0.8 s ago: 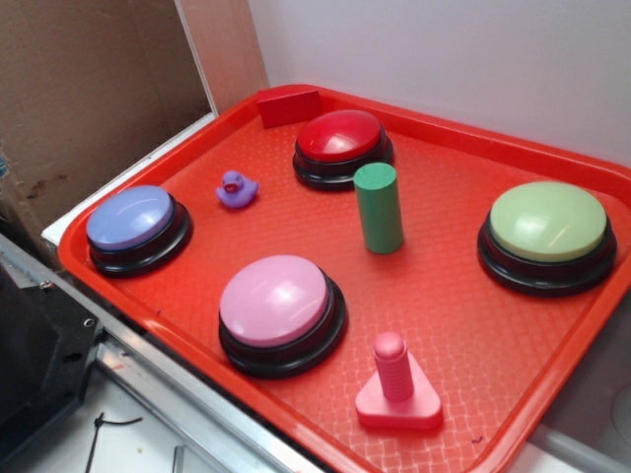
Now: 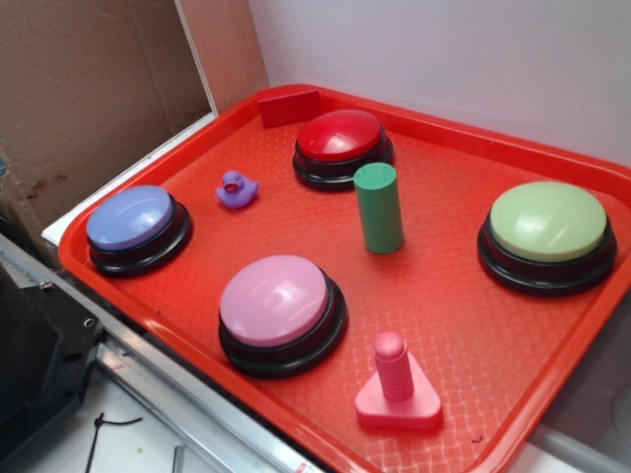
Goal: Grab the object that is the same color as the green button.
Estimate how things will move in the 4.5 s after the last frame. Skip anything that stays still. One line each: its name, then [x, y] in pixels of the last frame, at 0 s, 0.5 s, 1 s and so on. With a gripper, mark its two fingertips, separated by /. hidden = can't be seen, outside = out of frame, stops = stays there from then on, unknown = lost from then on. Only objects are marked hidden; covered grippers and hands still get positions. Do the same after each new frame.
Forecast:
green cylinder: [380, 209] [380, 209] [380, 209] [380, 209] [380, 209] [384, 207] [385, 206] [384, 205] [382, 199] [380, 192]
robot's right gripper: outside [225, 5]/[282, 24] [267, 73]/[319, 112] [272, 105]/[316, 154] [343, 121]/[376, 173] [379, 133]/[402, 181] [370, 104]/[392, 147] [378, 144]/[393, 192] [391, 184]/[403, 230] [386, 191]/[398, 224]

